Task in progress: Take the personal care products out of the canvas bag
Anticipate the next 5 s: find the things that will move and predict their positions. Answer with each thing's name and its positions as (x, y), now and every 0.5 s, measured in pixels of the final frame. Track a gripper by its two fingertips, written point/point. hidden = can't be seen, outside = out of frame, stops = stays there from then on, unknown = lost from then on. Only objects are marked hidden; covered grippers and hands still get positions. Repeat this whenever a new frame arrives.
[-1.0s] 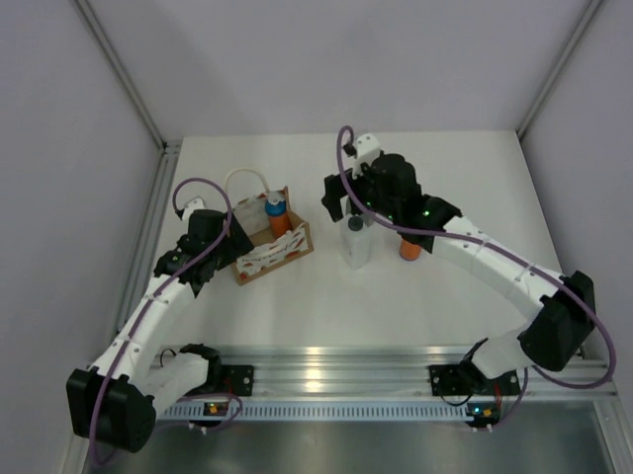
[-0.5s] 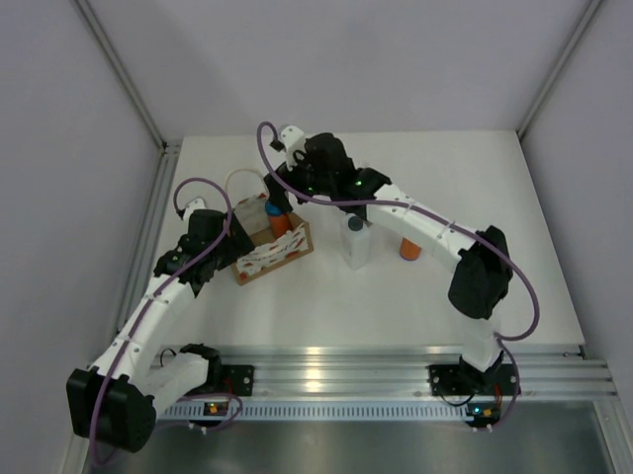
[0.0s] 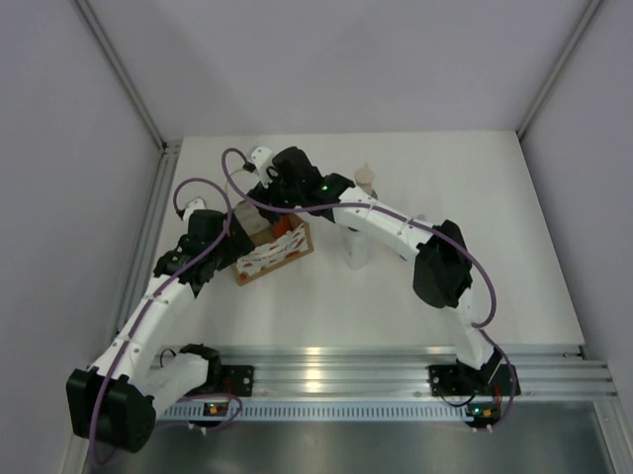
orange bottle with teal cap: (278, 215) (278, 216) (278, 216) (278, 217) (278, 218) (277, 218) (275, 217) (274, 214) (284, 196) (357, 203) (396, 243)
robot's right gripper: (260, 214)/(274, 195) (260, 217)/(274, 198) (261, 219)/(274, 201) (260, 219)/(270, 205) (262, 220)/(272, 206) (263, 223)/(272, 208) (262, 225)/(271, 210) (259, 216)/(268, 202) (267, 186)/(280, 170) (347, 180)/(367, 167) (388, 237)/(408, 230)

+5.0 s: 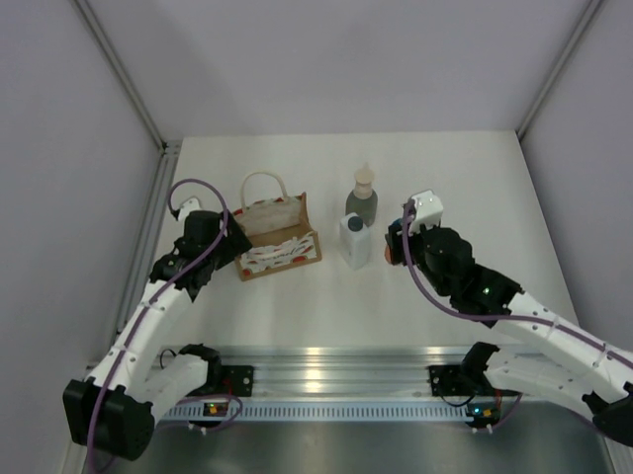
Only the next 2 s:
orange bottle with teal cap: (396, 241) (394, 271) stops
robot's left gripper: (218, 256)/(247, 238) (214, 249)/(244, 231) (196, 245)/(227, 226) (172, 244)/(208, 226) (136, 260)/(176, 242)
robot's right gripper: (388, 234)/(407, 226) (385, 263)/(403, 257) (372, 262)/(404, 253) (388, 230)/(425, 223) (443, 237)/(486, 234)

